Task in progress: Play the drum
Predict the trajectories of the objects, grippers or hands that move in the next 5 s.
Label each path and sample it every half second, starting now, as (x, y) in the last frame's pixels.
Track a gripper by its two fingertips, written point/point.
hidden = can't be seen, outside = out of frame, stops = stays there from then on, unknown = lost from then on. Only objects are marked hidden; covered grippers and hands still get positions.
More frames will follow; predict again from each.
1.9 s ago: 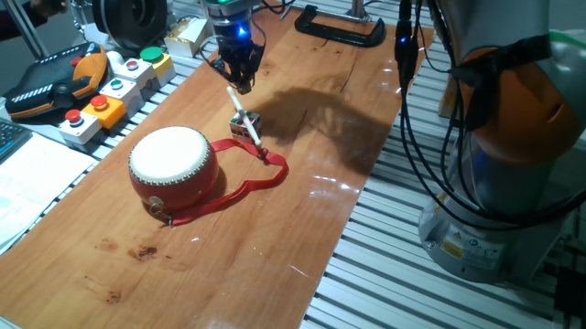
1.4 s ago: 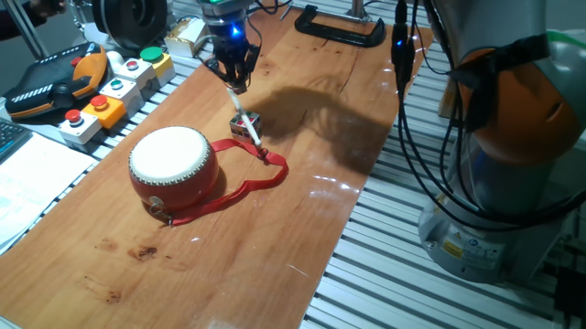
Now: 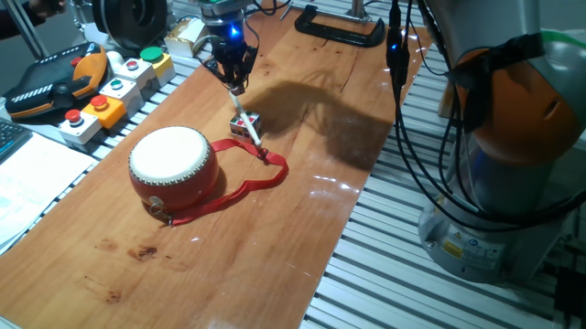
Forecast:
gripper: (237, 92)/(237, 92) (237, 92)/(237, 92) (237, 92)/(237, 92) (237, 92)/(237, 92) (235, 92)/(235, 92) (234, 91)/(234, 91) (225, 94)/(237, 90) (217, 96)/(243, 87) (218, 98)/(244, 90) (223, 101)/(246, 94) (224, 104)/(246, 97)

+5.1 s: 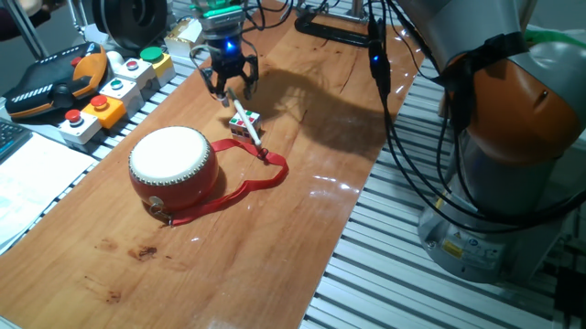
white drumstick: (244, 116) (244, 116) (248, 114) (238, 110) (228, 106) (219, 108) (214, 112) (211, 114) stops
gripper: (225, 104)/(246, 98) (229, 105)/(243, 101) (233, 102)/(238, 100) (227, 90)/(233, 89) (220, 84)/(226, 83) (215, 86)/(222, 85) stops

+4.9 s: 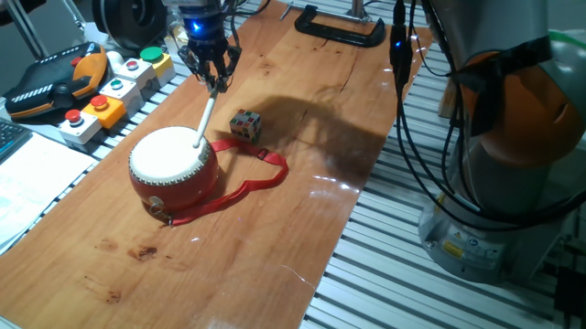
white drumstick: (207, 113) (208, 116) (201, 113) (195, 113) (189, 111) stops
gripper: (214, 89)/(220, 89) (214, 89)/(220, 89) (214, 89)/(220, 90) (214, 89)/(219, 90) (207, 87)/(213, 88) stops

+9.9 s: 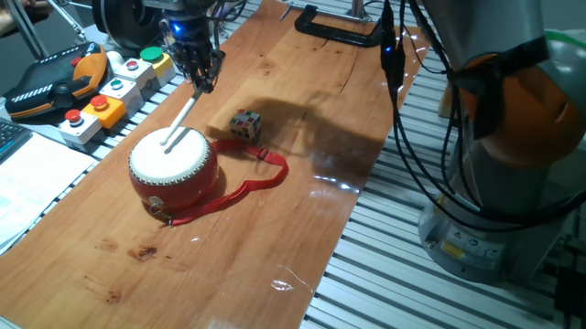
white drumstick: (182, 113) (185, 115) (185, 114) (184, 114) (187, 116) (193, 116) (203, 109) (211, 107) (218, 110) (222, 120) (227, 129)
gripper: (200, 89)/(206, 90) (201, 86)/(207, 88) (202, 88)/(207, 89) (202, 90)/(207, 91) (202, 88)/(207, 89) (204, 90)/(210, 91) (207, 88)/(213, 88) (209, 87)/(215, 86) (211, 89)/(217, 87) (212, 97)/(218, 96) (211, 107)/(216, 105)

